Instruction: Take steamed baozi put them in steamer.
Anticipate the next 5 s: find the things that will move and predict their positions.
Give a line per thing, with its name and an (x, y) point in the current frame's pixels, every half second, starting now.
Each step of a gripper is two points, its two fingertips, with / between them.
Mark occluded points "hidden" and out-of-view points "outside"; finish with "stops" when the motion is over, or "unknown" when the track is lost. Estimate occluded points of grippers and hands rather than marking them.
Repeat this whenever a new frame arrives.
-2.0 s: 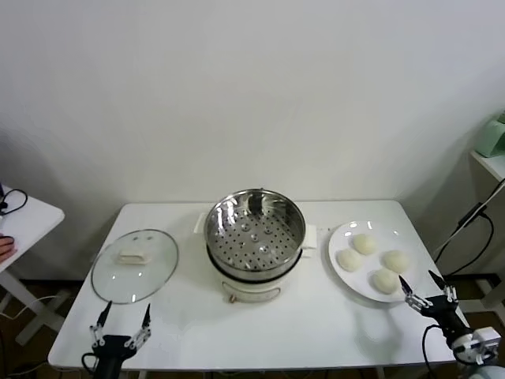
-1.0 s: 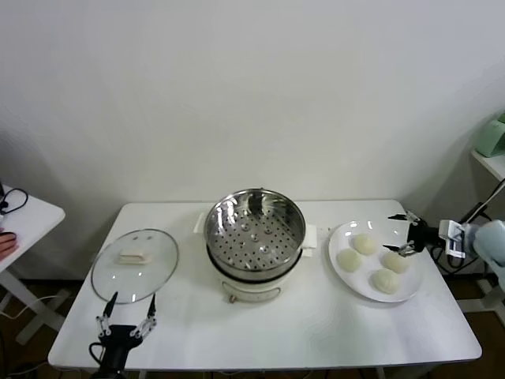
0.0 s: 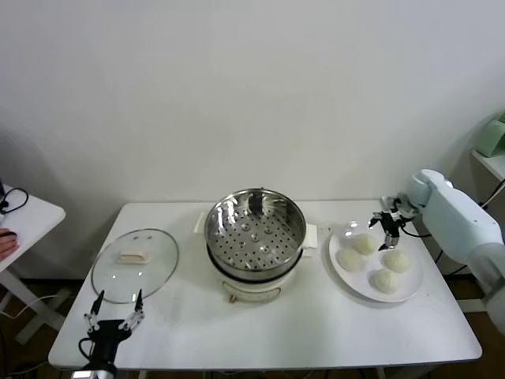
white steamed baozi: (364, 244) (364, 244) (363, 241) (361, 229) (358, 216) (337, 208) (289, 205) (258, 208) (256, 216) stops
robot's right gripper: (367, 230)/(375, 254) (360, 234)/(368, 258) (362, 237)/(370, 259) (360, 239)/(367, 257) (358, 220)/(366, 239) (320, 182)/(337, 199) (262, 194)/(286, 202) (243, 213)/(267, 216) (246, 219)/(269, 221) (246, 218)/(274, 220) (260, 203)/(288, 211)

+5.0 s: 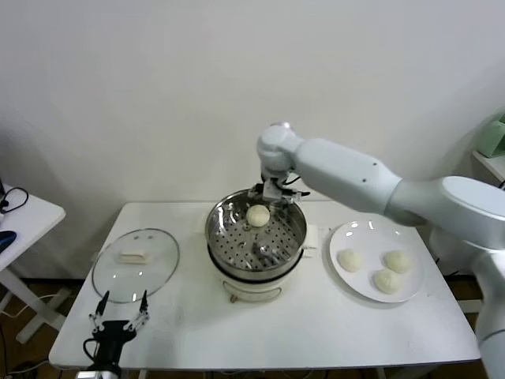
white steamed baozi: (349, 260) (349, 260) (349, 260) (349, 260) (349, 260) (349, 259) (328, 225) (308, 191) (280, 165) (239, 204) (236, 227)
robot's right gripper: (260, 203)/(288, 211) (325, 201)/(342, 226) (358, 226)/(366, 252) (352, 245)/(358, 270) (345, 251)/(351, 275) (346, 253)/(350, 273) (343, 238)/(346, 257) (324, 179)/(326, 198) (269, 164)/(271, 184) (235, 203)/(239, 224) (232, 224)/(237, 245)

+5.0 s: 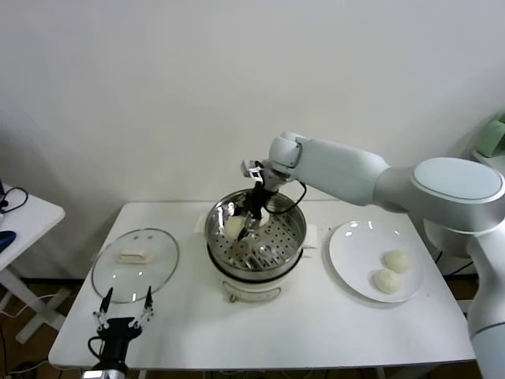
white steamed baozi: (236, 227) (236, 234) (236, 238) stops
white steamed baozi: (386, 280) (386, 280) (386, 280) (386, 280) (386, 280) (386, 280) (386, 280) (386, 280) (383, 274) (376, 259) (355, 220)
robot's left gripper: (109, 294)/(146, 292) (108, 297)/(145, 295) (107, 300)/(144, 297) (108, 299)/(145, 296) (113, 300)/(150, 298) (111, 299)/(148, 298) (112, 300)/(148, 299) (111, 301)/(148, 300) (112, 301)/(148, 300) (116, 300)/(151, 299) (120, 296)/(156, 297)
robot's right gripper: (232, 224)/(237, 245) (232, 231)/(238, 251) (233, 227)/(241, 252) (264, 200)/(276, 225) (341, 218)/(356, 246) (377, 252)/(393, 280) (384, 268)/(400, 295) (380, 271)/(395, 298) (379, 272)/(392, 296) (373, 264)/(385, 286) (341, 209)/(362, 226)

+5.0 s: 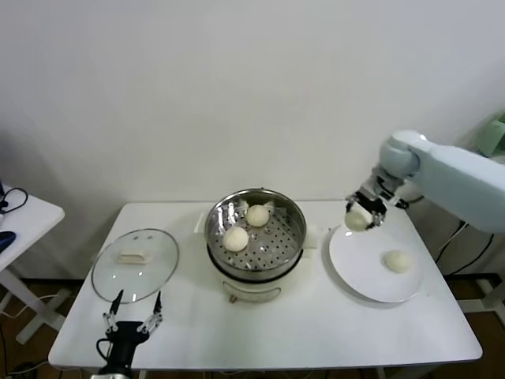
white steamed baozi: (357, 220) (314, 231) (270, 242) (258, 254) stops
robot's left gripper: (120, 296)/(156, 297) (121, 295)/(157, 296) (123, 295)/(159, 297) (125, 298)/(161, 300) (127, 298)/(163, 300) (127, 298)/(162, 300) (124, 296)/(159, 298) (123, 286)/(158, 287) (123, 287)/(158, 288) (123, 293)/(158, 293) (122, 297)/(158, 298)
robot's right gripper: (344, 212)/(364, 230) (291, 203)/(318, 210) (249, 242)/(277, 243) (244, 259)/(271, 257) (244, 264)/(272, 262) (243, 259)/(274, 258) (256, 217)/(287, 226) (329, 193)/(348, 216) (385, 220)/(399, 245) (402, 246)/(413, 272) (398, 252)/(408, 277)

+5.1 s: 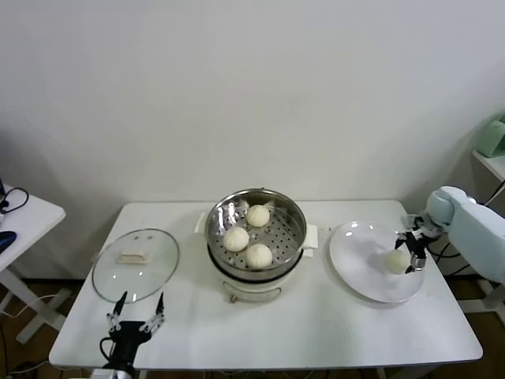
white steamed baozi: (397, 261) (397, 261) (396, 255) (358, 209) (321, 186) (292, 203) (279, 220) (279, 226) (280, 229) stops
robot's left gripper: (123, 298)/(158, 298) (124, 299)/(159, 299) (124, 299)/(158, 300) (129, 294)/(164, 295) (142, 285)/(177, 287) (150, 279)/(185, 281) (150, 278)/(185, 280) (147, 279)/(183, 281) (149, 277)/(184, 279) (148, 275)/(184, 277) (140, 269)/(176, 271)
robot's right gripper: (396, 252)/(406, 277) (394, 255)/(403, 277) (393, 249)/(400, 270) (365, 206)/(368, 226) (321, 173)/(323, 193) (290, 198)/(292, 219) (278, 216)/(281, 236) (276, 222)/(279, 241) (279, 224)/(282, 244) (277, 218)/(281, 241) (280, 188)/(282, 213)

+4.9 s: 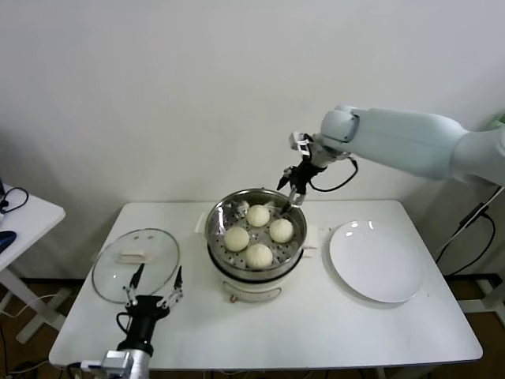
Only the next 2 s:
robot's left gripper: (142, 271)/(178, 273) (139, 262)/(175, 263) (144, 259)/(180, 261) (143, 262)/(178, 265) (137, 267)/(173, 270)
robot's right gripper: (277, 194)/(280, 219) (301, 175)/(298, 203) (317, 173)/(304, 200) (338, 177)/(314, 195) (366, 213)/(336, 221)

